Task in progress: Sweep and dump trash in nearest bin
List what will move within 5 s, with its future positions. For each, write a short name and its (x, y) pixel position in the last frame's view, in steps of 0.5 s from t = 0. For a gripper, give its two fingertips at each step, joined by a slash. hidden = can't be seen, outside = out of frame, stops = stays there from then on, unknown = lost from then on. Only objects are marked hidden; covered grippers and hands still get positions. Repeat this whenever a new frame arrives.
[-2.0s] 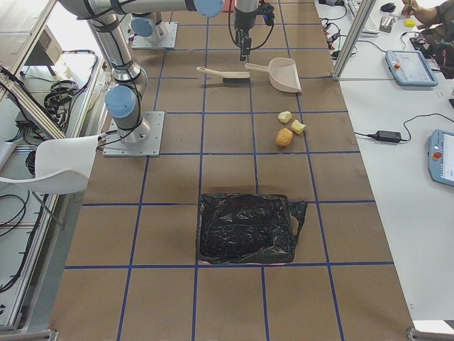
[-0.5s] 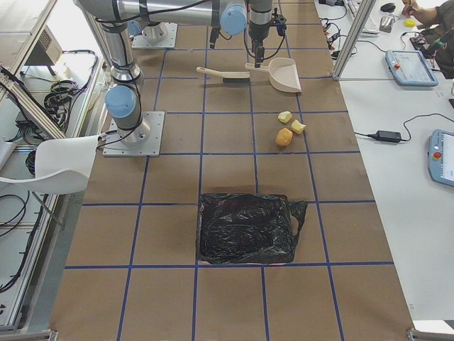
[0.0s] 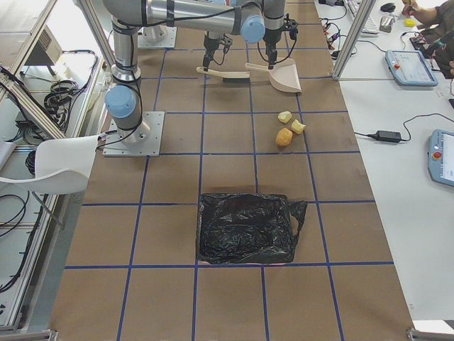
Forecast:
beige hand brush: (228, 75) (228, 75) (228, 75) (228, 75) (226, 73) (224, 68) (220, 45) (216, 22) (215, 4) (227, 6) hidden
robot's left gripper: (209, 65)/(205, 75) (208, 69)/(203, 78) (207, 71)/(204, 77) (206, 73)/(204, 76) (205, 72)/(204, 74) (199, 63)/(198, 65) (190, 56)/(189, 58) (192, 45)/(192, 47) (205, 28)/(204, 30) (218, 3)/(218, 5) outside
robot's right gripper: (270, 55)/(272, 68) (271, 55)/(271, 68) (268, 58)/(269, 71) (263, 62)/(265, 74) (258, 60)/(260, 72) (254, 64)/(256, 75) (254, 65)/(256, 75) (254, 66)/(256, 74) (255, 66)/(256, 71) (259, 61)/(260, 66) (258, 61)/(259, 66)

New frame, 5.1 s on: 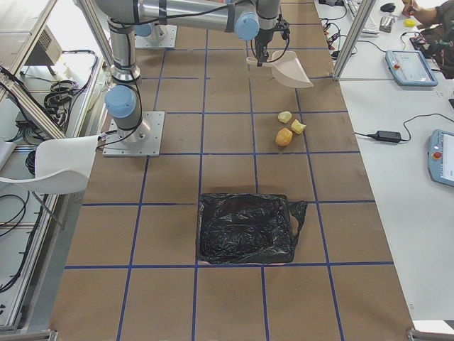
beige hand brush: hidden hidden hidden (287, 74) (288, 92) (287, 102) (285, 102) (282, 103) (279, 112) (275, 122) (276, 122)
beige dustpan: (287, 70) (283, 96) (280, 123) (278, 145) (278, 158) (278, 165) stops
orange-brown bread roll: (284, 137) hidden hidden hidden hidden (284, 137) (284, 137) (284, 137) (286, 142) (288, 146) (289, 151)
pale yellow food scrap: (284, 117) (284, 117) (284, 117) (284, 117) (284, 117) (284, 117) (284, 117) (284, 117) (286, 123) (288, 130) hidden
yellow bread chunk: (298, 126) (298, 126) (298, 126) (298, 126) (298, 126) (298, 126) (298, 126) (298, 126) (299, 131) (300, 136) (300, 139)
robot's left gripper: outside (243, 13)/(242, 15) (254, 45)/(253, 47) (265, 64)/(263, 66) (268, 82)/(267, 84) (265, 89)/(263, 92) (263, 92)/(262, 95) (255, 98)/(255, 102) (255, 105)/(254, 108) (249, 116)/(248, 119) (244, 124)/(241, 127)
robot's right gripper: (256, 64)/(258, 69) (251, 92)/(255, 97) (242, 129)/(247, 136) (244, 151)/(249, 157) (247, 169)/(252, 175) (250, 178)/(256, 183) (251, 181)/(258, 186) (250, 183)/(256, 188) (250, 182)/(256, 187) stops

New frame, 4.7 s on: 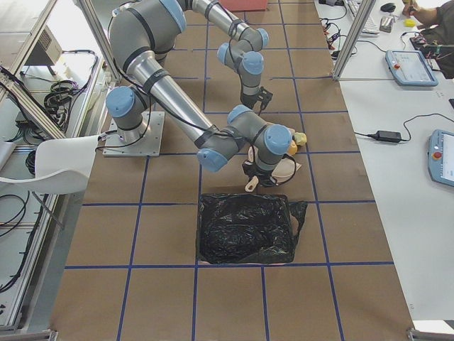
beige hand brush: (273, 126) (279, 119) (284, 113) (289, 109) (293, 113) (293, 118) (287, 124) (279, 129) (265, 136) (256, 130) (255, 107)
beige dustpan: (275, 166) (275, 165) (275, 164) (275, 163) (276, 161) (278, 159) (278, 157) (279, 156) (279, 156) (283, 156) (290, 156)
orange-brown bread roll: (289, 148) (288, 153) (287, 158) (287, 160) (289, 156) (290, 154) (290, 155) (290, 155) (287, 157) (288, 157) (294, 156)
yellow bread chunk: (300, 139) (300, 139) (299, 140) (299, 140) (299, 140) (298, 141) (296, 142) (294, 144) (292, 149) (293, 152) (300, 151)
robot's left gripper: (247, 119)/(245, 122) (241, 126)/(238, 128) (245, 115)/(243, 118) (267, 95)/(265, 98) (271, 98)/(270, 101) (269, 105)/(267, 108) (265, 110)/(262, 112) (251, 119)/(248, 121) (240, 123)/(237, 125) (236, 116)/(233, 118) (232, 99)/(229, 102)
robot's right gripper: (251, 181)/(257, 186) (251, 180)/(258, 184) (252, 179)/(258, 184) (252, 179)/(259, 184) (254, 177)/(260, 181) (256, 174)/(263, 178) (257, 172)/(264, 176) (258, 172)/(264, 176) (259, 171)/(265, 175) (261, 170)/(267, 174) (267, 167)/(274, 172)

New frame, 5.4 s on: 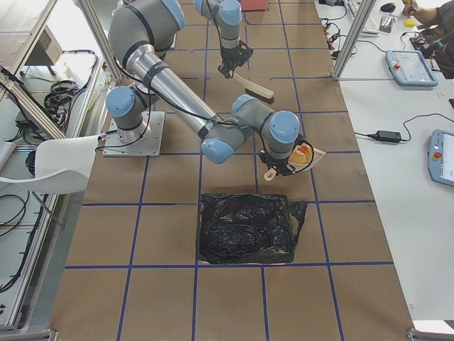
beige hand brush: (255, 89) (243, 64) (238, 65) (233, 68) (233, 68) (233, 69) (232, 71) stops
beige dustpan: (297, 156) (296, 171) (273, 183) (248, 194) (228, 205) (210, 215) (202, 224) (194, 234) (192, 236) (190, 239) (201, 238)
orange-brown bread roll: (298, 155) (287, 169) (263, 182) (238, 194) (219, 205) (202, 215) (196, 224) (189, 234) (206, 231) (223, 229) (243, 221)
pale yellow food scrap: hidden (283, 160) (264, 169) (243, 178) (225, 188) (209, 198) (201, 207) (193, 215) (201, 216) (209, 216) (228, 214)
yellow bread chunk: (305, 151) (304, 168) (282, 183) (260, 199) (240, 211) (223, 223) (217, 231) (210, 239) (227, 241) (244, 243) (256, 246)
robot's left gripper: (230, 73)/(227, 76) (220, 55)/(218, 58) (209, 60)/(208, 63) (209, 64)/(209, 67) (210, 66)/(210, 69) (209, 67)/(209, 70) (208, 69)/(208, 71) (208, 68)/(208, 72) (209, 67)/(209, 72) (215, 60)/(214, 70) (235, 35)/(234, 44)
robot's right gripper: (271, 169)/(278, 174) (261, 180)/(268, 186) (233, 195)/(239, 202) (198, 199)/(201, 208) (172, 207)/(174, 217) (157, 211)/(158, 221) (148, 220)/(148, 230) (142, 227)/(143, 238) (137, 228)/(138, 240) (138, 230)/(140, 241) (142, 237)/(144, 249)

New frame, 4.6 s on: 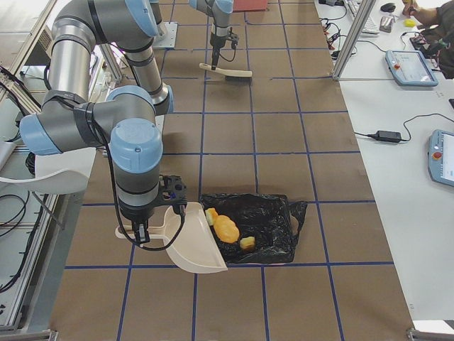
beige dustpan: (189, 239) (203, 238) (224, 214) (249, 178) (274, 138) (284, 112) (287, 94) (290, 77) (289, 72) (286, 72) (285, 73)
orange-brown bread roll: (226, 229) (246, 219) (253, 216) stops
pale yellow food scrap: (211, 216) (231, 213) (238, 212) stops
yellow bread chunk: (247, 243) (257, 246) (261, 247) stops
robot's left gripper: (217, 58)/(216, 68) (238, 29)/(237, 38) outside/(246, 4) outside/(249, 2) stops
robot's right gripper: (139, 231)/(140, 243) (145, 236)/(147, 248) (174, 210)/(176, 220) (207, 166)/(209, 175) (237, 124)/(238, 132) (262, 90)/(263, 96) (266, 67)/(266, 72) (266, 61)/(266, 66) (263, 63)/(264, 68) stops

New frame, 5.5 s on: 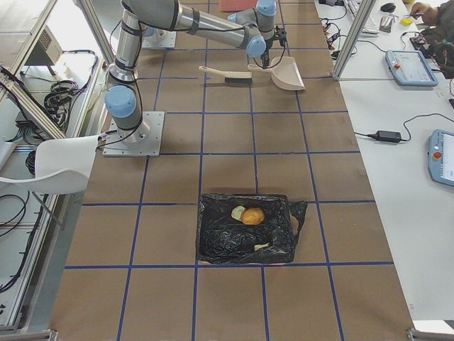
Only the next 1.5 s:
robot's right gripper: (262, 59)/(264, 69) (273, 63)/(274, 76) (277, 71)/(276, 85) (255, 48)/(253, 62)

